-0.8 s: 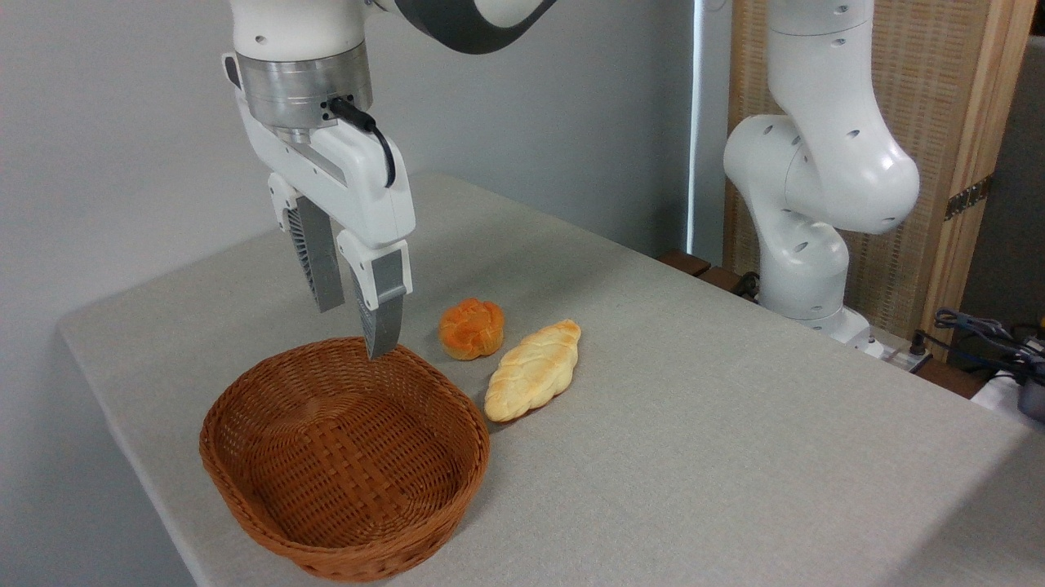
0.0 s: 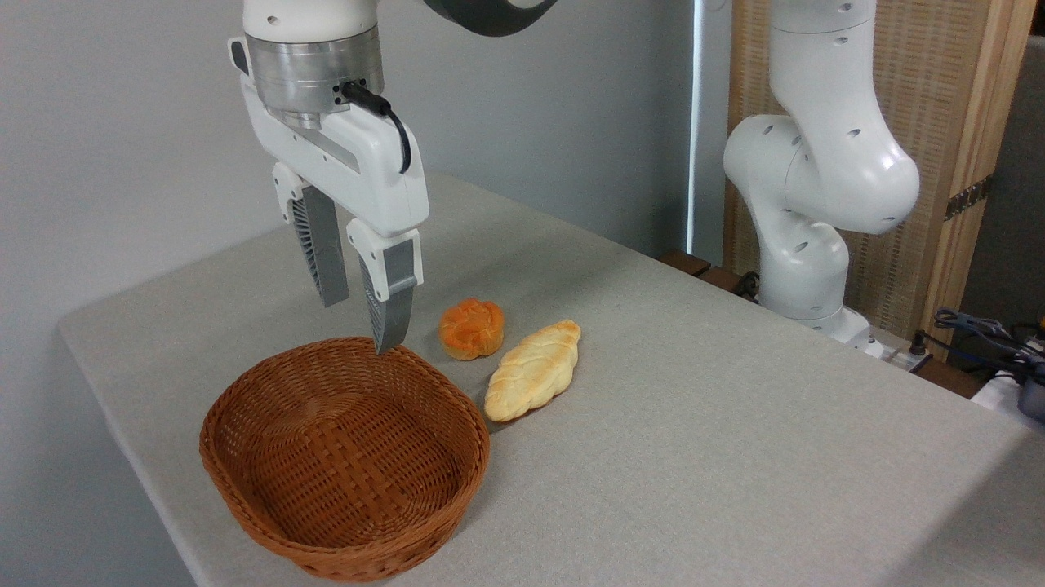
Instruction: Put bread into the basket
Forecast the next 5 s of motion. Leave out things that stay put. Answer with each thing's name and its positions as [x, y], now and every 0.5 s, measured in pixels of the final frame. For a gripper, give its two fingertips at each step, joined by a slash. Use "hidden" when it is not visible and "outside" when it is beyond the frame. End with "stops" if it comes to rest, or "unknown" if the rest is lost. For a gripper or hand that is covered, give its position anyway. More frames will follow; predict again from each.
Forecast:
round orange bread roll: [472, 328] [472, 328] [472, 328] [472, 328] [472, 328] [472, 327] [462, 327] [414, 329] [365, 331] [328, 351] [333, 444]
white robot gripper with gray fingers: [385, 351]/[333, 303] [413, 341]/[366, 297] [439, 332]/[400, 292] [464, 327]/[440, 296] [479, 332]/[461, 304] [487, 343]/[469, 314] [479, 346]/[462, 319] [430, 345]/[413, 318] [382, 344]/[364, 317] [351, 344]/[330, 315] [392, 345]/[357, 308]

